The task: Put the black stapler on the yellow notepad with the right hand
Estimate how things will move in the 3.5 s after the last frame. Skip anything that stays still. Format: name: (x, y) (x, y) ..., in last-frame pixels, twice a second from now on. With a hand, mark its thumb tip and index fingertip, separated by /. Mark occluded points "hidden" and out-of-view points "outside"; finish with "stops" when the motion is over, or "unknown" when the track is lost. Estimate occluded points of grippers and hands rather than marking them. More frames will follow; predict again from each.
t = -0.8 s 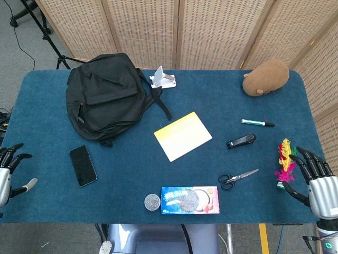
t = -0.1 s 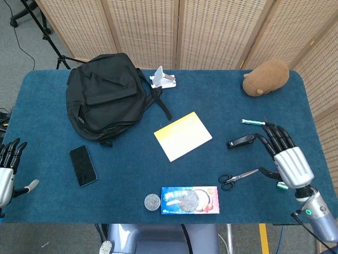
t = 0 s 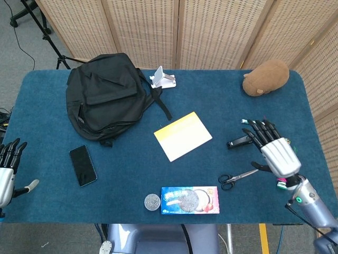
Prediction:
black stapler: (241, 141) (241, 141) (240, 141) (225, 135) (194, 134) (176, 138) stops
right robot hand: (252, 163)/(243, 129) (240, 153)/(237, 131) (231, 144)/(231, 133) (217, 140)/(216, 129) (186, 139)/(183, 128) (167, 145)/(164, 133) (167, 145)/(160, 129) (218, 146)/(205, 115)

